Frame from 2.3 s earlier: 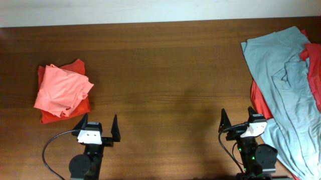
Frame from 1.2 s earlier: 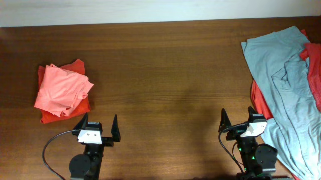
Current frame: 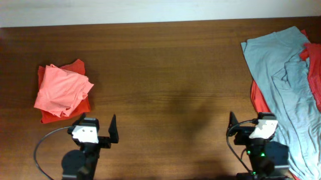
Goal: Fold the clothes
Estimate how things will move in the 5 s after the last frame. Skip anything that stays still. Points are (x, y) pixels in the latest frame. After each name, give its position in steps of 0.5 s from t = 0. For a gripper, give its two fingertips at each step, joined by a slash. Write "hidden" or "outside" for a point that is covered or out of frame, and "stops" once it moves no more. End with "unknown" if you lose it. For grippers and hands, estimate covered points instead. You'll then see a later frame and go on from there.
light blue t-shirt: (288, 93) (288, 93) (288, 93) (288, 93) (288, 93) (288, 92) (281, 89) (264, 81) (247, 73) (239, 73) (239, 73)
robot's left gripper: (85, 113)/(113, 115) (86, 102)/(114, 104) (88, 102)/(115, 103) (88, 102)/(115, 103) (88, 102)/(115, 103) (88, 102)/(115, 103) (87, 100)/(115, 101) (87, 98)/(115, 100) (87, 98)/(115, 100) (124, 90)/(147, 98) (170, 95)/(189, 99)
robot's right gripper: (232, 112)/(259, 113) (235, 112)/(264, 114) (252, 123)/(276, 137) (251, 122)/(272, 135) (257, 123)/(269, 130) (265, 131)/(265, 131) (252, 108)/(253, 108) (177, 78)/(179, 77) (159, 73)/(176, 67) (251, 71)/(283, 77) (261, 82)/(293, 91)

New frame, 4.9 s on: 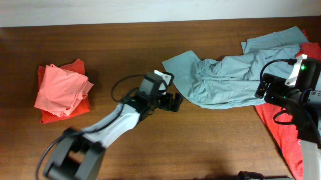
light blue t-shirt: (239, 73) (239, 73) (238, 73) (222, 71) (194, 69) (190, 69) (190, 69) (190, 69) (187, 71) (175, 78) (165, 80)
robot's left gripper: (163, 92)/(183, 98) (182, 97)/(199, 100) (193, 98)/(193, 98) (147, 76)/(147, 76) (96, 71)/(117, 64) (169, 99)/(189, 97) (187, 98)/(201, 93) (184, 94)/(190, 91) (182, 96)/(182, 96) (122, 96)/(122, 96) (105, 100)/(105, 100)
robot's right gripper: (261, 81)/(293, 91) (260, 82)/(292, 91) (260, 84)/(291, 92) (260, 84)/(291, 92) (259, 83)/(290, 92) (258, 84)/(290, 93) (258, 84)/(290, 93) (258, 84)/(290, 93) (258, 84)/(290, 93) (252, 84)/(282, 91) (243, 80)/(268, 87)

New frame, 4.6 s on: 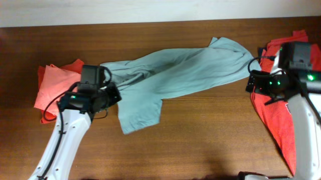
light blue t-shirt: (172, 79) (164, 80) (156, 83) (153, 84) (153, 84) (153, 84) (153, 84) (153, 84) (153, 84) (158, 82) (172, 83)
robot's left gripper: (113, 96)/(113, 96) (102, 101)/(102, 101) (87, 96)/(87, 96) (87, 96)/(87, 96) (86, 97)/(87, 96) (86, 104)/(88, 103) (94, 117)/(103, 111) (97, 116)/(106, 111) (100, 114)/(102, 112) (100, 108)/(100, 108) (75, 73)/(75, 73)
robot's right gripper: (250, 84)/(278, 91) (243, 79)/(267, 85) (235, 81)/(256, 87) (233, 86)/(244, 90) (238, 89)/(239, 89) (238, 90)/(239, 90) (238, 90)/(239, 90) (238, 90)/(239, 90) (238, 90)/(239, 90) (239, 93)/(239, 93) (267, 65)/(267, 65)

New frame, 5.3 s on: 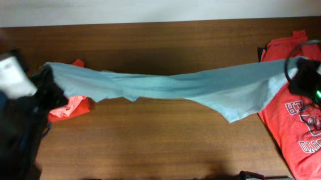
light blue t-shirt: (187, 87) (168, 100) (154, 36) (156, 26) (163, 51) (168, 74) (169, 89) (170, 88) (170, 80) (170, 78) (170, 76)
robot's left gripper: (48, 68)/(48, 68) (58, 46)/(58, 46) outside (79, 24)/(79, 24) (104, 96)/(104, 96) (101, 112)/(101, 112) (98, 128)/(98, 128) (99, 101)/(99, 101) (99, 95)/(99, 95) (97, 85)/(97, 85) (98, 80)/(98, 80)
robot's right gripper: (299, 61)/(299, 61) (288, 44)/(289, 44) (262, 3)/(262, 3) (267, 27)/(267, 28) (248, 89)/(248, 89) (249, 106)/(250, 106) (256, 116)/(256, 116) (257, 101)/(257, 101) (253, 86)/(253, 86) (249, 81)/(249, 81) (247, 75)/(248, 75)

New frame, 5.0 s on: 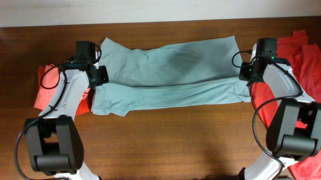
light blue t-shirt: (170, 76) (170, 76) (169, 77) (168, 78) (167, 86) (166, 90) stops
robot's left gripper: (98, 80)/(98, 80) (96, 81)/(100, 80) (94, 99)/(104, 97) (101, 104)/(110, 102) (96, 118)/(106, 117) (95, 114)/(106, 112) (102, 108)/(116, 109) (106, 123)/(120, 127) (108, 125)/(121, 128) (110, 125)/(121, 128) (114, 127)/(122, 129)
robot's right gripper: (247, 75)/(248, 75) (242, 74)/(252, 76) (235, 85)/(244, 86) (234, 94)/(242, 96) (236, 112)/(245, 113) (237, 114)/(246, 116) stops

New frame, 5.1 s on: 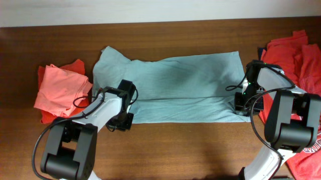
robot's left gripper: (116, 128)/(120, 129) (117, 109)/(117, 109) (111, 99)/(118, 100) (111, 96)/(119, 97) (99, 59)/(115, 59) (92, 45)/(107, 45) (101, 52)/(113, 51) (108, 55)/(110, 55) (107, 51)/(109, 51) (106, 52)/(108, 52) (100, 53)/(108, 52)
robot's right gripper: (237, 114)/(247, 116) (237, 114)/(246, 116) (237, 114)/(246, 116) (236, 113)/(247, 115) (248, 68)/(265, 71) (246, 68)/(263, 70) (246, 68)/(263, 70) (247, 61)/(263, 63) (240, 44)/(258, 46) (229, 50)/(244, 52) (229, 49)/(241, 50)

